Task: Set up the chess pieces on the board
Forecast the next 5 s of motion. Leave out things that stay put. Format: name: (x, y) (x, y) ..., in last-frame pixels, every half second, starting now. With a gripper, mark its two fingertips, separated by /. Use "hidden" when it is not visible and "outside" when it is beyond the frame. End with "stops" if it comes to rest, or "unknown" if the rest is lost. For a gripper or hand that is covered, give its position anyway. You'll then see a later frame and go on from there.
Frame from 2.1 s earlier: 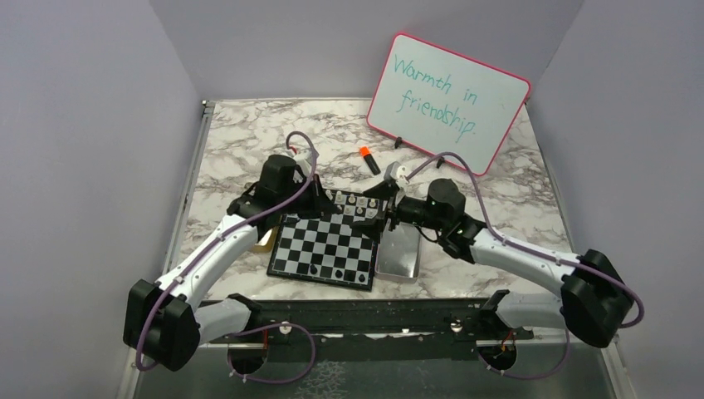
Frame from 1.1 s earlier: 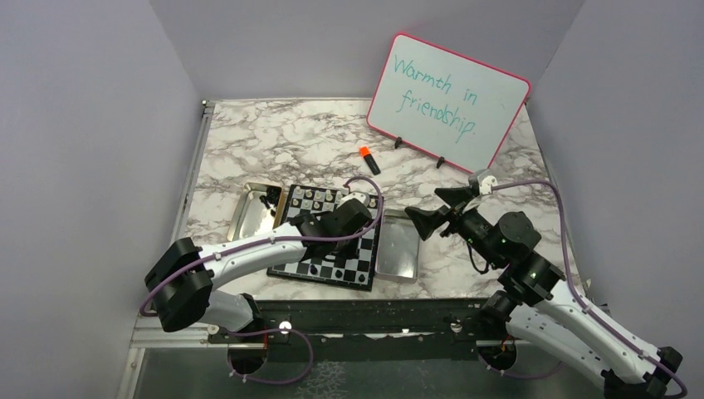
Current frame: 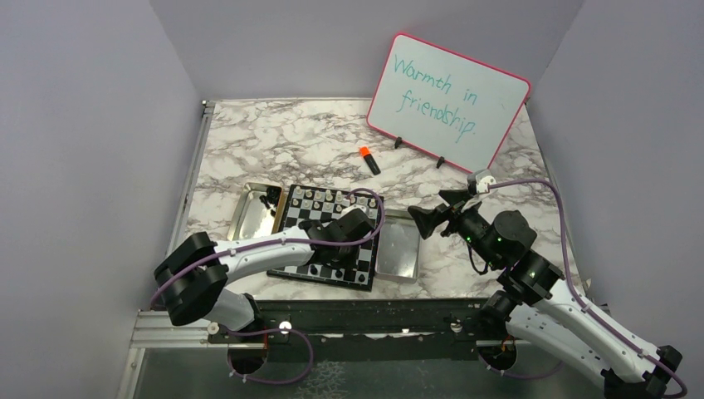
robot's left gripper: (352, 264)/(352, 264) (351, 264)/(354, 265) (353, 249)/(361, 250) (294, 186)/(302, 185) (257, 186)/(263, 184) (260, 190)/(265, 188) (258, 192)/(263, 190) (258, 193)/(263, 191) (259, 198)/(263, 196) (260, 199)/(263, 197) (259, 204)/(263, 202)
robot's right gripper: (410, 206)/(439, 190) (410, 206)/(439, 191) (408, 206)/(436, 192) (396, 212)/(422, 197) (397, 211)/(423, 196) (398, 211)/(424, 195) stops

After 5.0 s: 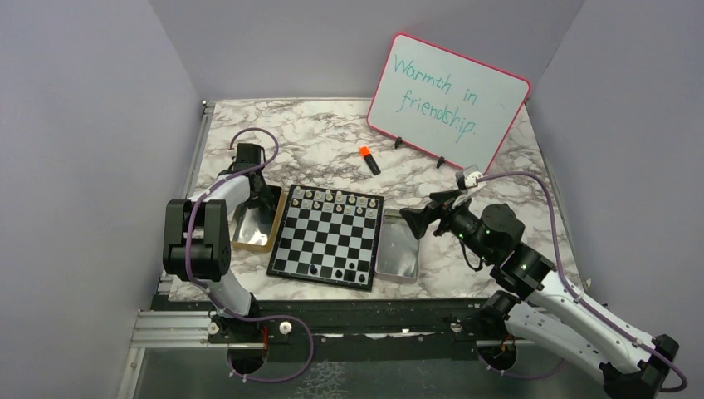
tall black chess piece: (264, 199) (266, 199) (276, 185) (297, 196) (308, 197) (311, 191) (308, 187) (305, 184) (304, 187) (314, 193) (329, 198)
robot's left gripper: (259, 204)/(263, 202) (261, 202)/(263, 201) (275, 180)/(277, 179) (299, 199)/(301, 198) (307, 194)/(307, 192) (308, 189)/(308, 187) (308, 187)/(308, 185) (304, 182)/(304, 180) (304, 182)/(304, 179) (302, 191)/(307, 175) (270, 176)/(292, 160)
robot's right gripper: (402, 208)/(429, 194) (397, 211)/(422, 196) (376, 213)/(392, 188) (340, 237)/(341, 216) (316, 207)/(328, 189) (306, 198)/(317, 185) (299, 193)/(307, 185) (296, 189)/(303, 182) (300, 186)/(301, 185) (313, 191)/(314, 190) (334, 209)/(335, 208)

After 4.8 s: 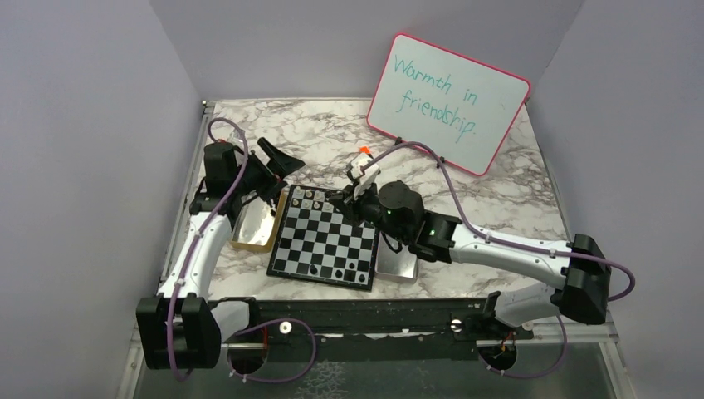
tall black chess piece: (329, 198) hidden hidden (327, 263) (327, 269) stops
robot's left gripper: (287, 180)/(303, 162) (247, 178)/(272, 162) (226, 188)/(248, 167) (218, 197)/(236, 172) stops
robot's right gripper: (331, 198)/(332, 197) (335, 233)/(337, 232) (330, 254)/(331, 253) (328, 261)/(329, 260) (325, 268)/(326, 266) (326, 271)/(328, 269) (324, 271)/(325, 270) (324, 272)/(325, 270) (324, 271)/(325, 270) (322, 272)/(325, 269) (318, 270)/(324, 264)

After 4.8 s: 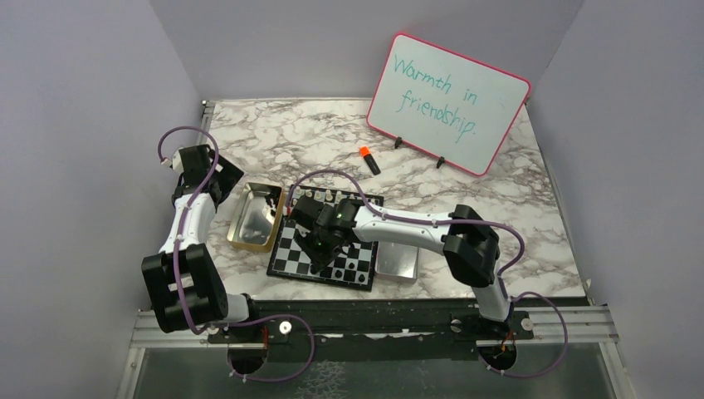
robot's left gripper: (217, 199)/(236, 175) (217, 199)/(238, 176) (235, 192)/(259, 176) (253, 184)/(264, 180) (257, 194)/(264, 191) (261, 198)/(267, 196) (262, 199)/(268, 197) (263, 201)/(268, 199) (262, 203)/(268, 200) (257, 197)/(265, 194) (255, 199)/(263, 196)
robot's right gripper: (318, 270)/(323, 264) (317, 265)/(326, 257) (323, 249)/(348, 226) (344, 234)/(371, 213) stops

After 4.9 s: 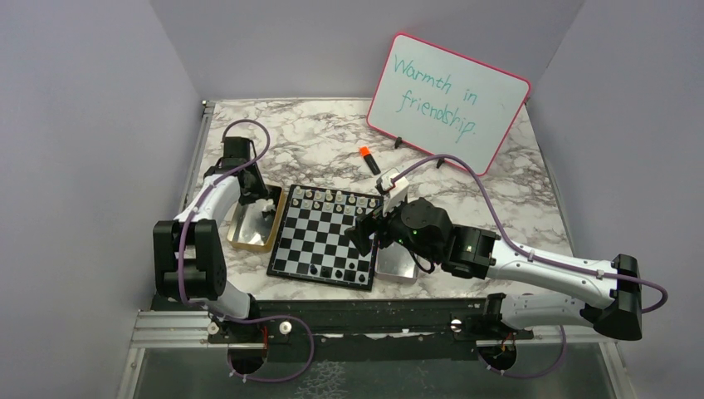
small black chess piece: (265, 213) (265, 213) (265, 213) (265, 213) (265, 213) (265, 213) (265, 213) (265, 206) (272, 190) (291, 186) (317, 194)
robot's left gripper: (255, 200)/(263, 197) (254, 199)/(268, 190) (254, 194)/(258, 185) (257, 204)/(260, 194) (260, 214)/(262, 205) (261, 218)/(264, 209) (262, 214)/(263, 211) (258, 206)/(259, 203) (263, 188)/(263, 185) (291, 188)/(292, 185) (314, 196)/(314, 193)
robot's right gripper: (346, 230)/(374, 209) (345, 232)/(372, 210) (347, 231)/(374, 209) (348, 230)/(375, 208) (348, 230)/(375, 208) (347, 230)/(375, 208) (348, 230)/(375, 208) (347, 231)/(375, 210) (339, 228)/(365, 210) (338, 202)/(350, 195) (326, 206)/(330, 203)

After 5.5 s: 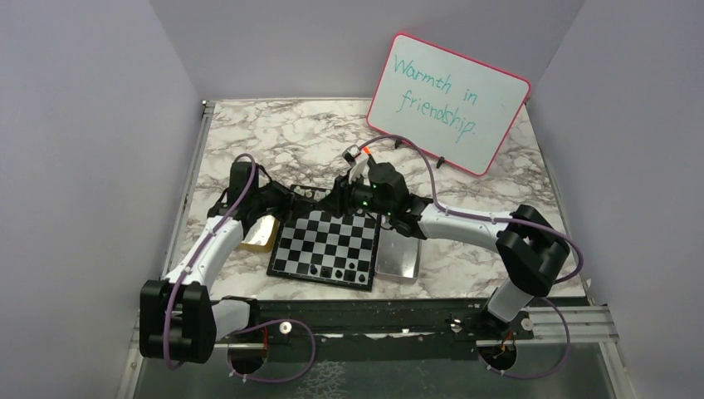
small black chess piece: (320, 203) (319, 203) (319, 203) (322, 205) (325, 208) (330, 212) (339, 227) (341, 243) (343, 256) stops
robot's left gripper: (316, 205)/(317, 202) (316, 202)/(317, 199) (317, 201)/(317, 199) (316, 204)/(317, 201) (316, 206)/(317, 202) (305, 203)/(313, 184) (269, 178)/(288, 160) (230, 168)/(259, 152) (210, 176)/(240, 157) (204, 181)/(233, 160) (204, 181)/(233, 160)
robot's right gripper: (317, 205)/(323, 201) (315, 206)/(320, 203) (316, 205)/(320, 200) (317, 205)/(320, 200) (319, 205)/(319, 204) (330, 212)/(331, 211) (339, 232)/(340, 231) (340, 254)/(341, 253) (343, 258)/(344, 257) stops

